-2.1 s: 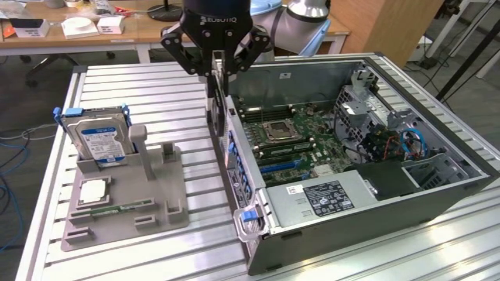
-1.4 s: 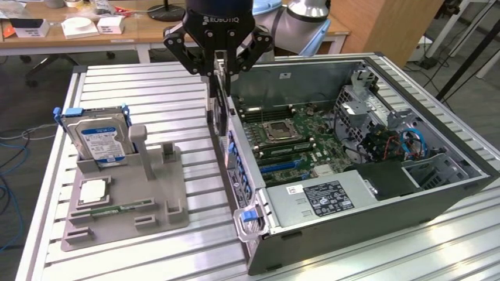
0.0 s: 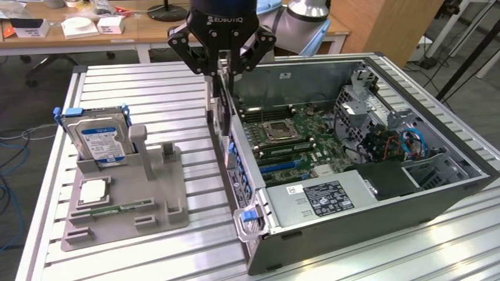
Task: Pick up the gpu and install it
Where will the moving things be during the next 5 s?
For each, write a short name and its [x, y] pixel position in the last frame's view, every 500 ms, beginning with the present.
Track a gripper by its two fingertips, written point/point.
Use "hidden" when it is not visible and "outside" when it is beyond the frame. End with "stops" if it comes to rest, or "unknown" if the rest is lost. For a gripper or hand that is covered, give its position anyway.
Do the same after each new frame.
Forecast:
graphics card: [224, 96] [225, 96] [226, 96] [227, 96] [228, 96] [229, 96] [230, 96] [231, 96] stops
gripper: [227, 94]/[216, 95] [228, 94]/[218, 95] [230, 94]/[219, 95] [231, 94]/[220, 94] [232, 94]/[221, 94] [233, 94]/[222, 94] [234, 93]/[223, 94] stops

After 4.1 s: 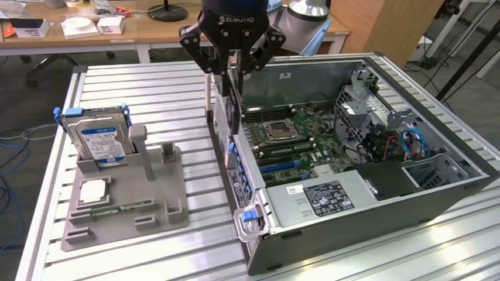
graphics card: [233, 95] [234, 95] [235, 95] [236, 95] [237, 95] [238, 95] [239, 95] [240, 95] stops

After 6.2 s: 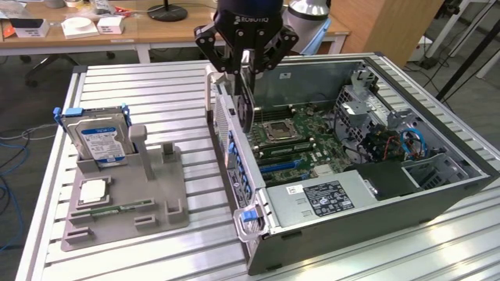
graphics card: [245, 94] [246, 94] [247, 94] [248, 94] [249, 94] [250, 94] [251, 94] [252, 94] stops

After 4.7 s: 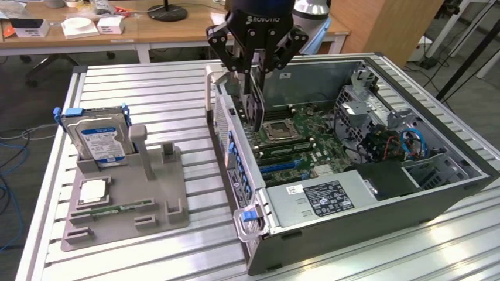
gripper: [256, 91]/[246, 92] [257, 91]/[247, 92] [258, 91]/[248, 92] [259, 91]/[249, 92] [260, 91]/[250, 91] [261, 91]/[251, 91] [263, 91]/[252, 91] [264, 90]/[254, 91] stops

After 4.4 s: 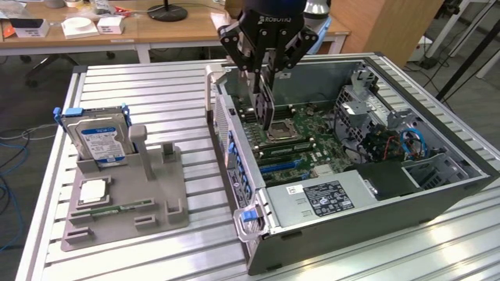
graphics card: [263, 93] [264, 93] [265, 92] [266, 92] [267, 92] [269, 92] [270, 92] stops

